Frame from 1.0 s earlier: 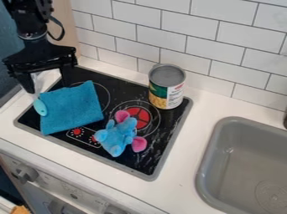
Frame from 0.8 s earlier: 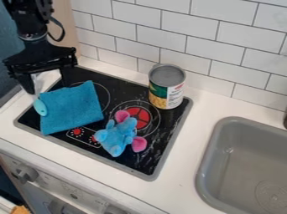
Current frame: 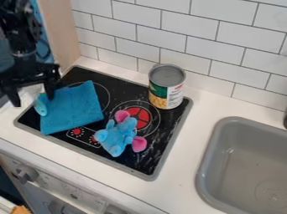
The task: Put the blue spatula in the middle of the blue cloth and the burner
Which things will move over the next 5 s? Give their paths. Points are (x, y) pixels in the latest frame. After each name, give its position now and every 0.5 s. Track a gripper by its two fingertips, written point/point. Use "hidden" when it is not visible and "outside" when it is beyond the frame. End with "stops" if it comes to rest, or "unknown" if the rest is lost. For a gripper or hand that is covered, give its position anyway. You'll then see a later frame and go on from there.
blue-handled spatula: (39, 95) (39, 95) (38, 97) (33, 93) (41, 100) (66, 125) (92, 149) (93, 187) (100, 187) (116, 162) (125, 131)
blue plush mouse with pink ears: (120, 134) (120, 134) (120, 134) (120, 134) (120, 134) (120, 134) (120, 134) (120, 134) (122, 130) (127, 120) (131, 101)
black robot gripper: (17, 106)/(51, 99) (20, 112)/(53, 106) (31, 111)/(48, 107) (27, 106)/(43, 101) (34, 112)/(51, 108) (57, 136)/(78, 132) (80, 161)/(104, 156) (80, 202)/(107, 199) (88, 202)/(113, 201) (106, 175)/(128, 174) (116, 145)/(136, 143)

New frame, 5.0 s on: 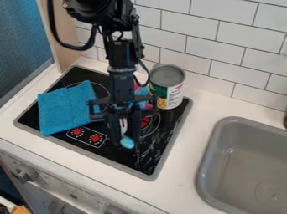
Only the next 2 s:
blue-handled spatula: (125, 131) (128, 107) (126, 92) (116, 110) (111, 121)
blue plush mouse with pink ears: (131, 101) (133, 83) (133, 77) (132, 79) (130, 80)
black robot gripper: (116, 145)/(136, 143) (127, 115)/(144, 111) (128, 100)/(144, 97) (109, 118)/(131, 114) (98, 129)/(123, 124)

